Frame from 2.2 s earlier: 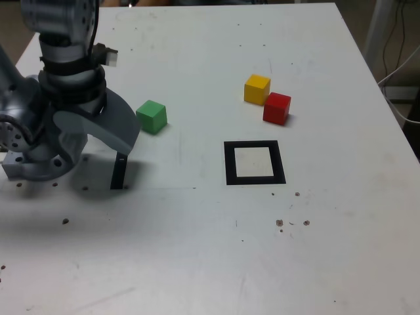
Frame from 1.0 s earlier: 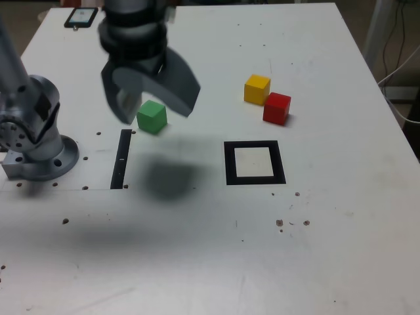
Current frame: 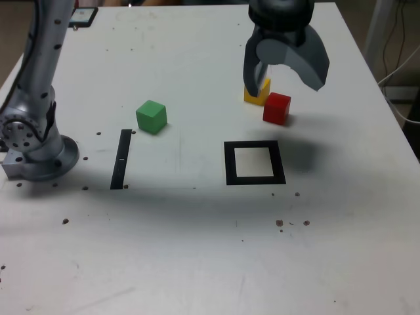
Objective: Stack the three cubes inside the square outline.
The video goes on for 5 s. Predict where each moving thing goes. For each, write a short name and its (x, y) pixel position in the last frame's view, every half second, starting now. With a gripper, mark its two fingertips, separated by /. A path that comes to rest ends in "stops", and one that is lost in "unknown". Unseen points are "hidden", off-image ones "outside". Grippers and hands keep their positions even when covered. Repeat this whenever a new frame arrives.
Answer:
red cube: (277, 108) (277, 108) (277, 108) (277, 108) (278, 109) (277, 105) (264, 106) (254, 125) (253, 146) (253, 151) (254, 154)
gripper: (319, 101)/(263, 88) (309, 117)/(258, 100) (309, 119)/(262, 102) (308, 123)/(267, 109) (286, 117)/(270, 111) (274, 116)/(270, 114) (264, 99)/(260, 98) (243, 148)/(238, 148) (247, 158)/(241, 158) (253, 161)/(243, 162) (294, 159)/(239, 161)

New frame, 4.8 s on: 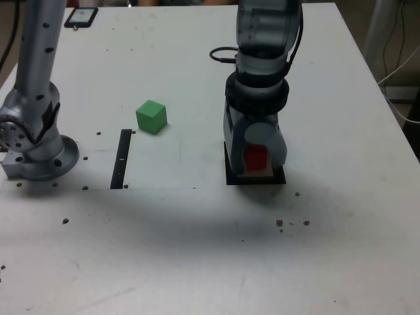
yellow cube: hidden hidden (259, 89) (259, 89) (259, 89) (258, 89) (255, 86) (255, 81) (262, 96) (260, 126) (252, 129)
gripper: (291, 162)/(242, 164) (293, 138)/(236, 141) (282, 74)/(226, 72) (285, 76)/(237, 69) (274, 92)/(239, 85) (275, 95)/(247, 90) (258, 93)/(249, 91) (249, 72)/(242, 72) (261, 99)/(252, 99) (267, 135)/(258, 134) (249, 132)/(241, 132)

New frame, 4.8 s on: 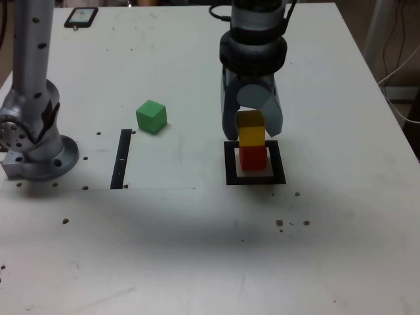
gripper: (250, 132)/(242, 132) (252, 134)/(243, 134) (278, 141)/(238, 140) (297, 136)/(239, 134) (274, 105)/(214, 104) (221, 85)/(167, 72) (167, 103)/(119, 79) (179, 121)/(136, 99) (174, 134)/(136, 113) (150, 122)/(141, 117) (138, 118)/(138, 118)

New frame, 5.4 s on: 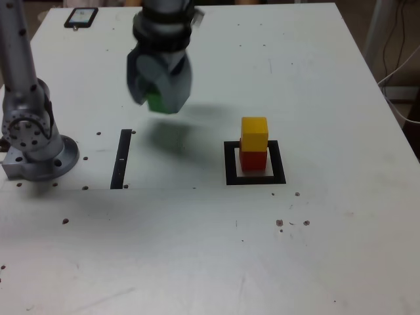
green cube: (161, 96) (189, 97) (216, 97) (243, 97) (249, 106) (252, 112) (253, 112) (253, 111) (252, 112) stops
gripper: (152, 101)/(151, 101) (197, 79)/(197, 79) (215, 95)/(215, 95) (231, 104)/(231, 104) (237, 112)/(236, 112) (241, 119)/(238, 119) (244, 119)/(240, 118) (246, 120)/(239, 119) (267, 124)/(235, 119) (274, 127)/(231, 119) (297, 103)/(232, 95)

